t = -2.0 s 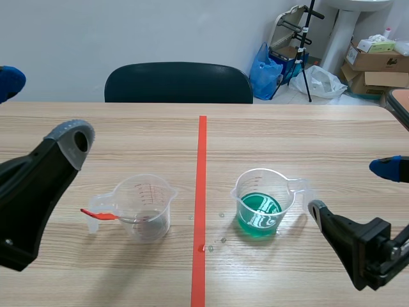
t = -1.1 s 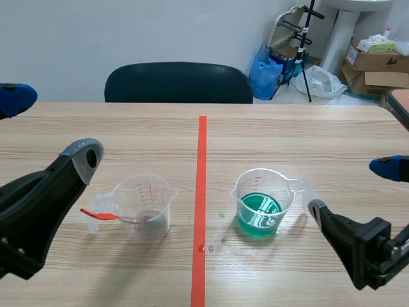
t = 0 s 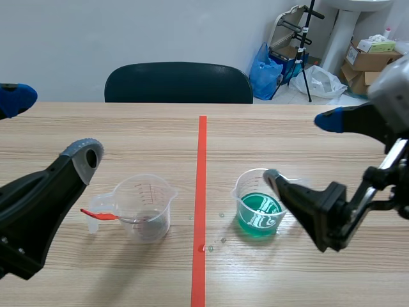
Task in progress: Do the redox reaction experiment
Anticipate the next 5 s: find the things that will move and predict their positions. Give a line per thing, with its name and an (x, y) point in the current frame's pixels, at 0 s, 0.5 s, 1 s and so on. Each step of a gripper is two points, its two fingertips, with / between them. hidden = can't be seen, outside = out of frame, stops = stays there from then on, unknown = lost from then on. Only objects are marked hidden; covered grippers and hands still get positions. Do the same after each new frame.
metal plate with red handle: (130, 221) (130, 221) (128, 220) (128, 220) (130, 217) (132, 214) (134, 206) (133, 198) (135, 138) (118, 114) (117, 113)
robot's left gripper: (17, 90)/(77, 130) outside/(58, 165) outside outside outside stops
robot's right gripper: (269, 173)/(315, 122) (166, 239)/(203, 166) (118, 225)/(158, 157) (95, 221)/(136, 151) (78, 215)/(124, 146) (99, 188)/(120, 157) (113, 175)/(115, 173) (109, 156)/(110, 154) (107, 89)/(108, 87) (93, 51)/(94, 50) (91, 51)/(93, 50)

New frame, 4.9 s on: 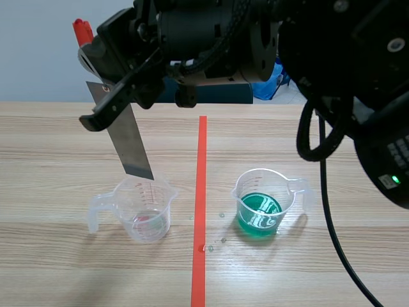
metal plate with red handle: (117, 113) (116, 114) (113, 112) (112, 111) (111, 110) (111, 110) (122, 112) (134, 113) (179, 105) (249, 98) (284, 109)
robot's right gripper: (92, 52)/(93, 51) (91, 51)/(93, 50) (91, 51)/(93, 50) (88, 46)/(89, 45) (88, 46)/(89, 45) (88, 46)/(89, 45) (88, 46)/(89, 45) (93, 43)/(94, 42) (173, 52)/(174, 51) (258, 39)/(259, 38) (294, 52)/(295, 50)

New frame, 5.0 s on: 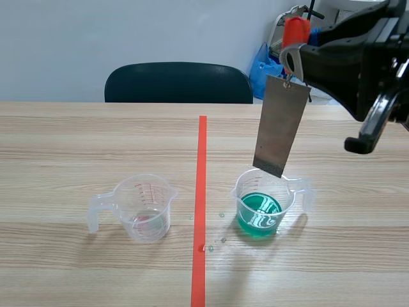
metal plate with red handle: (284, 109) (291, 125) stops
robot's right gripper: (294, 52)/(295, 50) (301, 71)/(302, 70) stops

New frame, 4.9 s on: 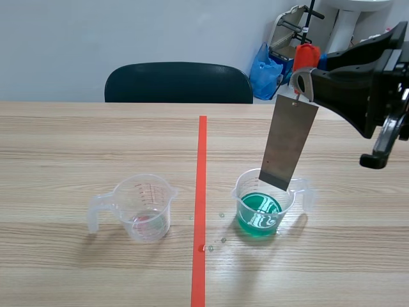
robot's left gripper: outside (53, 184)/(53, 184) (187, 149)/(187, 149) (211, 148)/(211, 148) (235, 152)/(235, 152) (235, 156)/(235, 156) (152, 156)/(152, 156) outside outside outside outside

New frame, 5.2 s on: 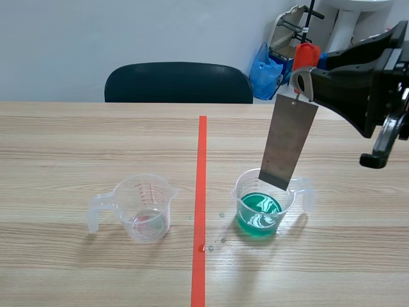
metal plate with red handle: (291, 127) (291, 127) (291, 127) (291, 127) (291, 127) (291, 127) (291, 127) (291, 127) (290, 128) (286, 134) (277, 145)
robot's right gripper: (302, 72)/(302, 71) (302, 72)/(302, 71) (302, 72)/(302, 71) (302, 72)/(302, 71) (302, 72)/(302, 71) (302, 72)/(302, 71) (302, 72)/(302, 71) (302, 72)/(302, 71) (302, 72)/(302, 71) (299, 78)/(300, 77) (289, 104)/(290, 103)

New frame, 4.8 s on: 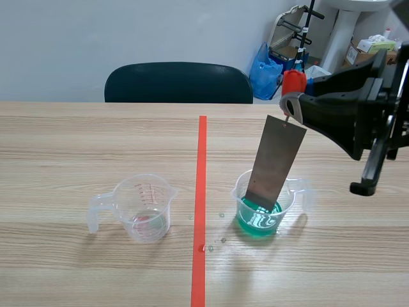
metal plate with red handle: (277, 150) (278, 137) (280, 141) (277, 144) (274, 165) (273, 174) stops
robot's right gripper: (291, 99)/(292, 98) (285, 102)/(286, 101) (285, 99)/(286, 98) (285, 99)/(286, 98) (282, 124)/(282, 123) (278, 137)/(279, 137) stops

